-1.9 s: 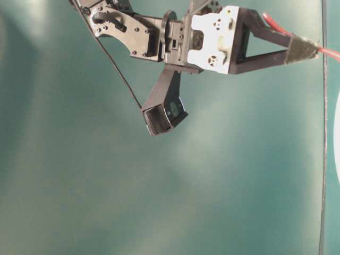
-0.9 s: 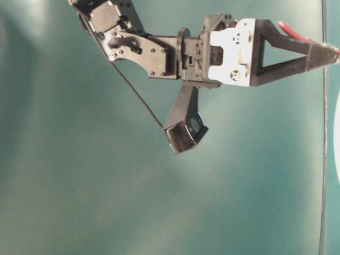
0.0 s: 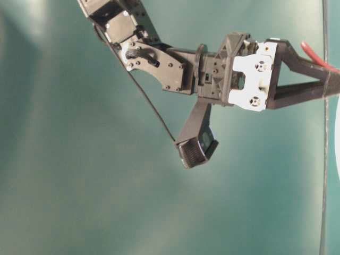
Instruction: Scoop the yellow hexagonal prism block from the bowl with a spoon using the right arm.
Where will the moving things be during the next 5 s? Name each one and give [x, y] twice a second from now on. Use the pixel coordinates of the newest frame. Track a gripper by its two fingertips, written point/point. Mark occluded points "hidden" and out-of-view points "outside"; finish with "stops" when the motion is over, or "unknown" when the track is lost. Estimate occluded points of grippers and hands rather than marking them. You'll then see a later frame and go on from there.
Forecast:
red plastic spoon: [337, 73] [337, 81] [337, 91] [337, 101] [336, 98] [326, 87] [285, 78] [280, 52] [305, 24] hidden hidden
robot's right gripper: outside outside outside outside outside [323, 112]/[325, 104] [251, 97]/[258, 91] [225, 13]/[237, 14] outside outside outside

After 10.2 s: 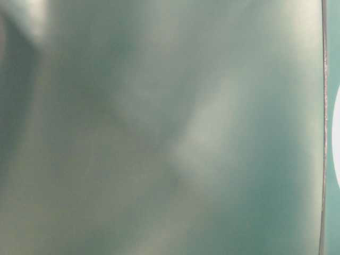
red plastic spoon: hidden hidden hidden hidden hidden hidden hidden hidden hidden [297, 59] [304, 61]
robot's right gripper: outside outside outside outside outside outside outside outside outside [272, 11]/[276, 21] [274, 48]/[279, 54]

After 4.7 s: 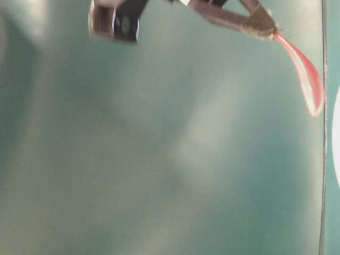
red plastic spoon: [297, 59] [309, 62] [321, 64] [333, 69] hidden hidden hidden [338, 130] [336, 128] [334, 130] [334, 130]
robot's right gripper: [266, 31]/[270, 39] [282, 49]/[285, 51] [284, 60]/[288, 61] [316, 66]/[316, 65] [333, 72]/[330, 71] outside [335, 117]/[331, 112] [329, 131]/[326, 124] [324, 132]/[321, 124] [317, 129]/[314, 121] [315, 133]/[313, 125]

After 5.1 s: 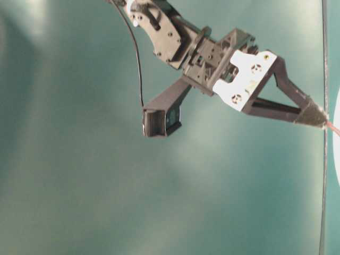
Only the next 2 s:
red plastic spoon: [334, 129] [319, 132] [254, 107] [253, 106] [250, 107]
yellow hexagonal block: hidden [321, 167] [250, 136] [248, 135] [245, 136]
robot's right gripper: [316, 130]/[314, 122] [295, 106]/[294, 102] [230, 70]/[236, 72] [229, 69]/[235, 70] [226, 70]/[233, 72]

